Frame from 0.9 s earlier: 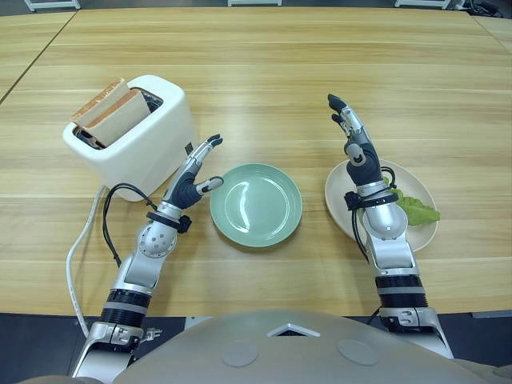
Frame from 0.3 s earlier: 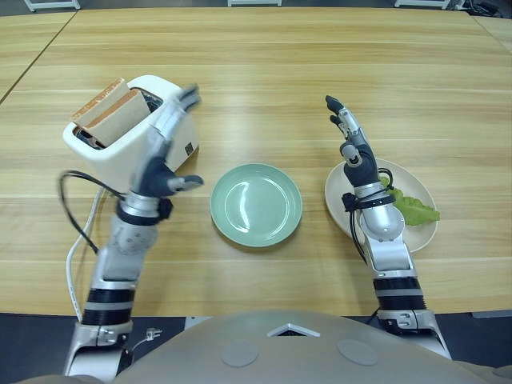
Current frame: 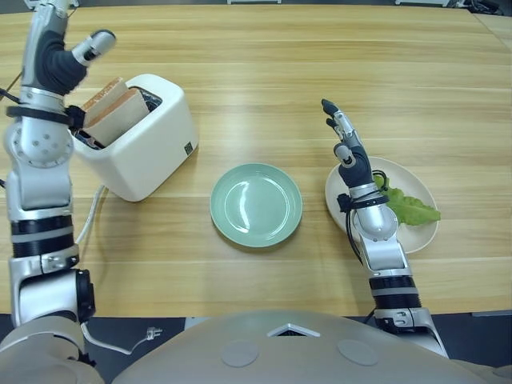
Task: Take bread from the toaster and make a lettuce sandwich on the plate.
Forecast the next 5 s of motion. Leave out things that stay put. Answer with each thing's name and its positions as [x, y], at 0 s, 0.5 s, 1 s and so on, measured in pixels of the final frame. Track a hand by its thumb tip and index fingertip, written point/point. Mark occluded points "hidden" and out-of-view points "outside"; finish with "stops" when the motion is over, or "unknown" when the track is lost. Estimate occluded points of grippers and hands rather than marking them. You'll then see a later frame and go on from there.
bread slice: [110, 113] [110, 113] [107, 99] [131, 72] [238, 150] [259, 193] [258, 204] stops
green lettuce leaf: [394, 205] [394, 205] [394, 205] [394, 205] [394, 205] [394, 205] [394, 198] [292, 210] [261, 211] [255, 209] [249, 207]
left robot hand: [113, 35]/[70, 0] [113, 77]/[94, 56] [106, 84]/[99, 67] [116, 50]/[109, 26] [232, 122]/[231, 110] [265, 166]/[266, 158] [240, 116]/[247, 115] [201, 47]/[208, 37] [174, 58]/[177, 41] [151, 89]/[148, 67] [128, 119]/[119, 92]
right robot hand: [337, 148]/[322, 101] [335, 154]/[323, 104] [331, 160]/[323, 107] [338, 157]/[332, 103] [362, 151]/[370, 105] [370, 185]/[382, 148] [378, 189]/[376, 154] [283, 202]/[260, 162] [269, 193]/[248, 147] [281, 178]/[269, 125] [293, 162]/[290, 104]

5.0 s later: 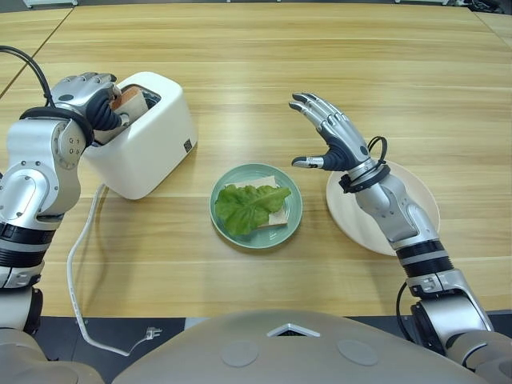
bread slice: [257, 205] [257, 205] [257, 205] [258, 202] [259, 197] [260, 193] [259, 189] [258, 183] [254, 173] [254, 162] [254, 156]
bread slice: [125, 121] [195, 96] [240, 145] [252, 184] [254, 182] [255, 181] [255, 177] [253, 170] [249, 162] [249, 152] [250, 145]
green lettuce leaf: [249, 207] [249, 207] [249, 208] [250, 205] [251, 199] [252, 194] [251, 190] [251, 184] [246, 176] [246, 165] [246, 158]
green plate: [256, 205] [256, 205] [256, 205] [257, 202] [258, 198] [259, 194] [259, 190] [258, 184] [254, 174] [253, 163] [254, 157]
left robot hand: [128, 119]/[119, 92] [190, 85]/[189, 45] [236, 129]/[245, 99] [253, 166]/[264, 148] [255, 166]/[263, 148] [257, 166]/[262, 149] [261, 111]/[265, 89] [233, 197]/[242, 191] [230, 232]/[238, 229] [209, 159]/[226, 132] [193, 102]/[216, 58]
right robot hand: [293, 162]/[290, 104] [307, 152]/[308, 93] [313, 146]/[316, 86] [304, 174]/[298, 116] [289, 222]/[269, 170] [277, 260]/[245, 214] [274, 254]/[244, 210] [273, 221]/[260, 206] [273, 228]/[266, 220] [333, 183]/[311, 134] [377, 146]/[345, 67]

